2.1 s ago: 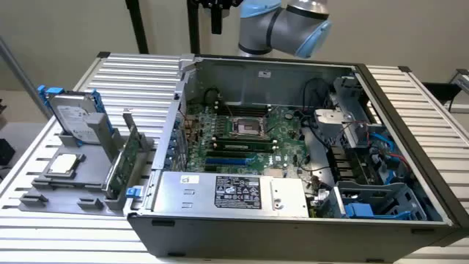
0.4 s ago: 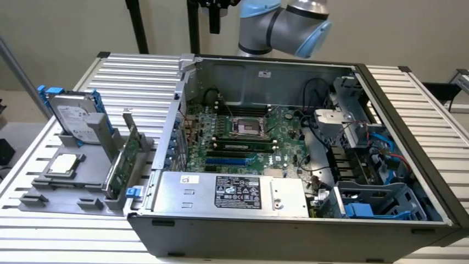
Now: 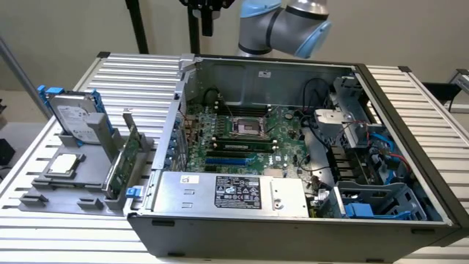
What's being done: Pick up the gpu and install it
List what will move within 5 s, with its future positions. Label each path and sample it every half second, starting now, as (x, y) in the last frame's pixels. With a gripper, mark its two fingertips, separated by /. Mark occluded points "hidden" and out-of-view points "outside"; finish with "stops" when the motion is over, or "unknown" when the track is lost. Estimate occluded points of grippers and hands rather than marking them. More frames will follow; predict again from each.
gripper: (209, 34)/(209, 34) (195, 37)/(195, 37) (180, 40)/(179, 40) (165, 43)/(165, 43) (151, 46)/(150, 46) (137, 50)/(136, 50) (123, 54)/(122, 54) (110, 58)/(109, 58) (97, 63)/(97, 63) (86, 68)/(85, 67) (82, 75)/(82, 75)

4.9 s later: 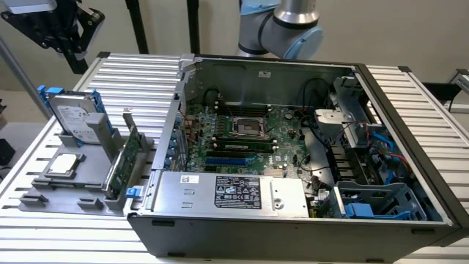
gripper: (83, 73)/(82, 73) (81, 76)/(81, 76) (81, 76)/(81, 76) (81, 76)/(81, 76) (84, 76)/(79, 76) (91, 76)/(71, 75) (93, 78)/(70, 76) (95, 84)/(71, 82) (95, 90)/(72, 89) (97, 99)/(73, 97) (101, 107)/(77, 106)

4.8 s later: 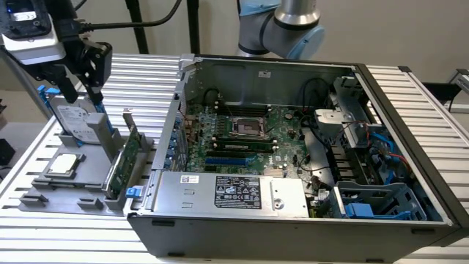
gripper: (99, 104)/(75, 102) (102, 112)/(78, 111) (105, 121)/(82, 119) (114, 126)/(90, 124) (117, 130)/(94, 128) (118, 133)/(96, 131) (120, 136)/(98, 134) (119, 138)/(98, 137) (118, 141)/(97, 139) (120, 143)/(100, 142) (121, 146)/(101, 145)

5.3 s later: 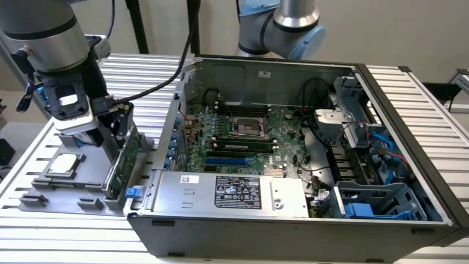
gripper: (122, 147)/(102, 146) (123, 151)/(103, 149) (124, 154)/(105, 152) (126, 157)/(107, 155) (127, 160)/(108, 158) (129, 162)/(110, 161) stops

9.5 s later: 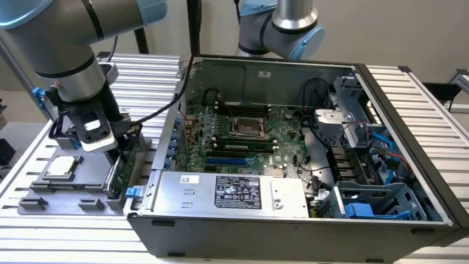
green graphics card: (123, 159) (123, 159) (123, 158) (121, 155) (119, 151) (117, 147) (115, 144) (113, 137) (112, 130) (111, 123) (109, 116)
gripper: (127, 162)/(118, 161) (127, 162)/(118, 162) (127, 162)/(118, 162) (126, 161)/(118, 161) (125, 158)/(117, 158) (122, 152)/(114, 152) (119, 145)/(110, 144) (116, 137)/(107, 136) (113, 128)/(104, 128) (112, 118)/(102, 118) (114, 108)/(104, 108)

